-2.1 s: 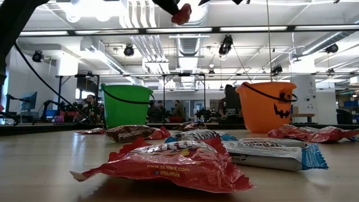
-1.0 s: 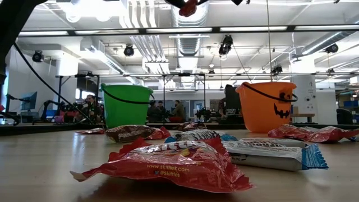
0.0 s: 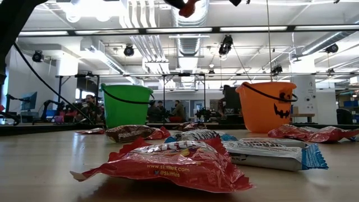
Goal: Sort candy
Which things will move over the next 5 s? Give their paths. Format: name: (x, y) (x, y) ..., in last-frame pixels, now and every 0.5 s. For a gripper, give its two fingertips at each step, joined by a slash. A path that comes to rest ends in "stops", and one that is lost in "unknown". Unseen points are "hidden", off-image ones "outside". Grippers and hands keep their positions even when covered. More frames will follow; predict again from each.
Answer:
small red candy packet: (188, 8) (188, 8) (187, 8) (189, 8) (191, 8) (202, 14) (224, 30) (247, 46) (262, 58) (264, 62) (265, 65)
robot's left gripper: (187, 10)/(187, 10) (187, 9)/(187, 9) (187, 9)/(187, 9) (188, 7)/(187, 7) (187, 9)/(186, 7) (183, 16)/(181, 14) (167, 24)/(165, 22) (160, 27)/(158, 25) (156, 31)/(155, 29) stops
robot's right gripper: (190, 2)/(191, 3) (186, 2)/(193, 9) (189, 5)/(189, 6) (191, 1)/(191, 1) (193, 2)/(193, 2) (206, 9)/(206, 9) (240, 27)/(240, 27) (253, 44)/(253, 43) (263, 59)/(264, 59) (265, 62)/(265, 62) (263, 62)/(263, 62)

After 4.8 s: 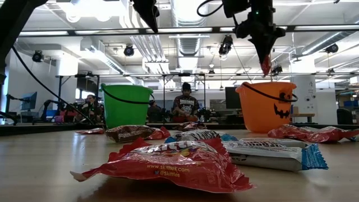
robot's left gripper: (156, 32)/(154, 30) (156, 32)/(154, 30) (156, 32)/(154, 30) (156, 32)/(154, 30) (156, 32)/(154, 30) (152, 40)/(150, 38) (131, 40)/(129, 38) (119, 42)/(117, 39) (123, 42)/(120, 39) stops
robot's right gripper: (263, 62)/(263, 62) (262, 62)/(262, 62) (261, 64)/(261, 64) (264, 71)/(265, 71) (263, 68)/(265, 69) (242, 61)/(244, 63) (223, 56)/(225, 60) (217, 82)/(219, 85) (198, 78)/(201, 81) (194, 86)/(199, 91) (198, 120)/(205, 122)

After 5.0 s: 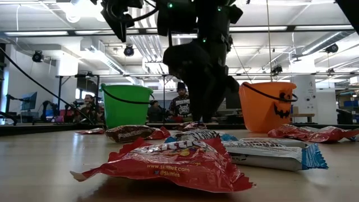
silver and blue candy bar: (209, 137) (209, 137) (209, 137) (209, 137) (206, 134) (198, 119) (181, 79) (166, 42) (164, 29) (162, 18) (160, 17)
robot's left gripper: (123, 42)/(121, 39) (123, 42)/(121, 39) (123, 42)/(121, 39) (123, 42)/(121, 39) (123, 42)/(121, 39) (123, 42)/(121, 39) (129, 41)/(127, 38) (145, 26)/(143, 21) (151, 11)/(149, 4) (154, 13)/(153, 4) (157, 15)/(156, 7)
robot's right gripper: (198, 120)/(205, 122) (197, 123)/(205, 125) (207, 132)/(215, 133) (214, 140)/(223, 141) (217, 146)/(222, 146) (217, 141)/(217, 141) (192, 85)/(192, 86) (176, 41)/(176, 42) (174, 33)/(175, 34) (169, 27)/(169, 27) (165, 23)/(165, 24)

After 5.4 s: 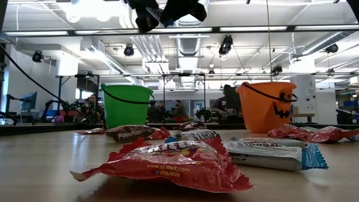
silver and blue candy bar: (159, 16) (159, 16) (160, 17) (149, 44) (135, 57) (127, 61) hidden hidden hidden hidden hidden
robot's left gripper: (158, 13)/(157, 8) (158, 11)/(157, 11) (157, 12)/(157, 11) (148, 40)/(148, 40) (133, 53)/(133, 53) (127, 56)/(127, 55) stops
robot's right gripper: (165, 24)/(165, 24) (165, 24)/(165, 24) (161, 12)/(166, 18) (181, 26)/(186, 32) (184, 30)/(190, 36) (184, 30)/(190, 36) (201, 36)/(206, 41) (209, 36)/(212, 41) (200, 48)/(202, 54) (200, 50)/(201, 57) (209, 60)/(216, 64)

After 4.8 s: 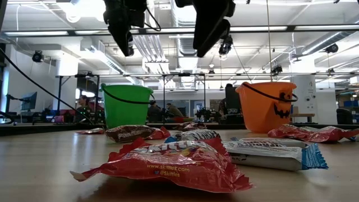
red Skittles packet: (290, 132) (290, 132) (290, 132) (290, 132) (290, 132) (290, 132) (291, 134) (291, 135) (290, 132) (275, 112) (260, 92)
robot's right gripper: (198, 49)/(200, 56) (236, 85)/(246, 85) (261, 105)/(271, 102) (272, 98)/(283, 97) (284, 115)/(295, 114) (285, 125)/(297, 124) (288, 133)/(299, 131) (292, 145)/(302, 142) (294, 140)/(295, 140) (284, 127)/(285, 127) (264, 91)/(264, 91)

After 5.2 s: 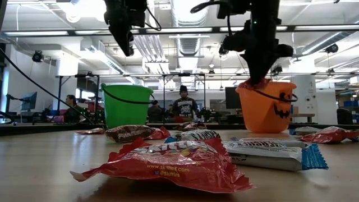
red Skittles packet: (254, 84) (249, 77) (251, 75) (257, 76) hidden hidden hidden hidden hidden hidden hidden
robot's left gripper: (127, 56)/(126, 54) (127, 56)/(126, 54) (127, 56)/(126, 54) (127, 56)/(126, 54) (127, 56)/(126, 54) (130, 56)/(129, 54) (133, 50)/(132, 46) (137, 43)/(135, 36) (133, 34)/(129, 26) (130, 60)/(126, 53) (141, 59)/(142, 51)
robot's right gripper: (256, 86)/(256, 86) (250, 79)/(250, 79) (256, 76)/(256, 76) (258, 77)/(259, 77) (258, 78)/(261, 77) (257, 78)/(260, 77) (251, 78)/(254, 77) (246, 76)/(250, 75) (248, 38)/(252, 40) (253, 7)/(256, 12) (257, 8)/(258, 12)

